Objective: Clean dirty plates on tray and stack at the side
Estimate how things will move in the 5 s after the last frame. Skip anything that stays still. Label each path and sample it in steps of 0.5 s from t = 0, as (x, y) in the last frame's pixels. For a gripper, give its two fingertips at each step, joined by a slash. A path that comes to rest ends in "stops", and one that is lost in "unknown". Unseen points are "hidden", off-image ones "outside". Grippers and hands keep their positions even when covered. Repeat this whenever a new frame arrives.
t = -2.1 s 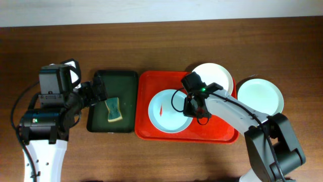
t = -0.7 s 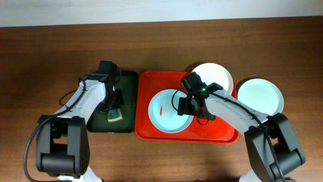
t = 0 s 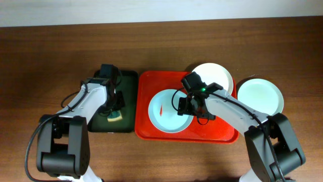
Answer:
green and yellow sponge: (114, 110) (112, 105) (112, 103) (115, 104) (130, 107) (147, 110) (151, 111) stops
light blue plate: (171, 111) (171, 111) (167, 112) (161, 113) stops
robot's left gripper: (113, 109)/(117, 108) (113, 105)/(113, 105) (108, 102)/(108, 102) (112, 100)/(112, 100) (129, 101)/(129, 101) (148, 106)/(148, 106) (157, 110)/(157, 110) (152, 108)/(152, 108) (159, 108)/(159, 108) (150, 107)/(150, 107) (150, 107)/(150, 107)
robot's right gripper: (183, 111)/(205, 115) (183, 111)/(205, 114) (183, 111)/(205, 114) (184, 116)/(184, 116) (181, 113)/(181, 113) stops

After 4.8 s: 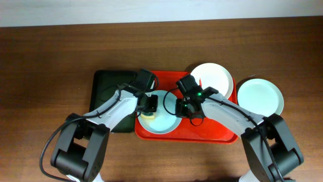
green and yellow sponge: (148, 110) (153, 111) (155, 111) (154, 110) (152, 110) (151, 109) (150, 107) (155, 108) (133, 110) (116, 112) (116, 114)
robot's left gripper: (150, 107)/(150, 107) (151, 107)/(151, 107) (154, 103)/(154, 103) (155, 101)/(155, 101) (158, 100)/(158, 100) (157, 108)/(157, 108) (156, 107)/(156, 107) (153, 105)/(153, 105) (121, 98)/(121, 98) (113, 114)/(120, 113) (80, 95)/(107, 87)

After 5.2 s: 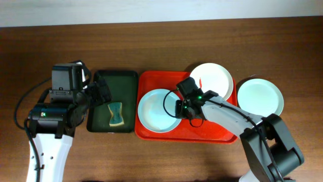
light blue plate: (160, 111) (152, 93) (139, 80) (125, 70) (122, 62) (120, 54) (120, 47) (130, 57) (157, 79) (220, 82) (270, 99)
robot's right gripper: (182, 113)/(182, 113) (184, 92)/(184, 92) (161, 82)/(161, 82) (144, 62)/(145, 62) (134, 46)/(134, 46) (131, 45)/(131, 45) (137, 45)/(137, 45) (158, 67)/(159, 67) (170, 74)/(170, 74) (264, 86)/(264, 86) (287, 115)/(288, 115)

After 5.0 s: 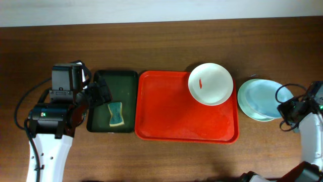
light blue plate: (270, 99) (261, 100) stops
white plate: (210, 84) (210, 84) (210, 84) (210, 84) (210, 84) (201, 90) (194, 94) (184, 100) (168, 106) stops
robot's right gripper: (287, 115)/(288, 115) (274, 111)/(281, 124) (248, 82)/(259, 86) (234, 82)/(242, 84) (230, 84)/(236, 86) (218, 95)/(219, 95) (212, 95)/(219, 95) (202, 105)/(202, 105) (189, 109)/(190, 109) (196, 100)/(204, 101) (192, 98)/(198, 98)

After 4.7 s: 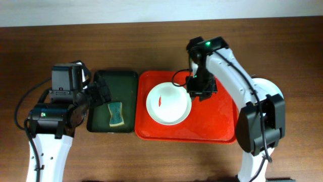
robot's left gripper: (77, 95)/(105, 86) (77, 95)/(105, 86) (77, 95)/(105, 86) (77, 95)/(105, 86) (77, 95)/(105, 86) (77, 95)/(105, 86) (87, 108)/(106, 103) (105, 111)/(117, 109) (111, 112)/(120, 110) (112, 116)/(120, 114) (114, 115)/(119, 114)
robot's right gripper: (193, 100)/(199, 101) (190, 100)/(197, 100) (188, 105)/(193, 105) (190, 108)/(193, 108) (187, 109)/(196, 109) (189, 109)/(194, 109) (190, 107)/(191, 107) (189, 107)/(190, 107) (189, 107)/(191, 107) (189, 107)/(191, 107) (186, 107)/(194, 107)

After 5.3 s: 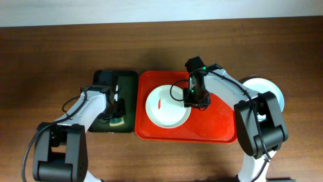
green and yellow sponge: (117, 115) (113, 105) (113, 95) (124, 98) (125, 102) (120, 101) (121, 102) (140, 98) (148, 103) (150, 104) (153, 105)
white plate: (168, 106) (168, 106) (167, 107) (165, 107) (165, 107) (164, 107) (161, 107) stops
robot's left gripper: (115, 115)/(119, 115) (112, 103)/(112, 103) (114, 90)/(114, 90) (128, 95)/(128, 95) (128, 99)/(128, 99) (120, 97)/(120, 97) (120, 101)/(120, 101) (134, 89)/(134, 89) (150, 103)/(150, 103) (152, 103)/(152, 103) (162, 105)/(162, 105)
robot's right gripper: (185, 107)/(194, 107) (184, 107)/(195, 108) (188, 108)/(188, 108) (186, 108)/(187, 108) (182, 108)/(191, 108) (185, 108)/(187, 108) (184, 108)/(184, 108) stops

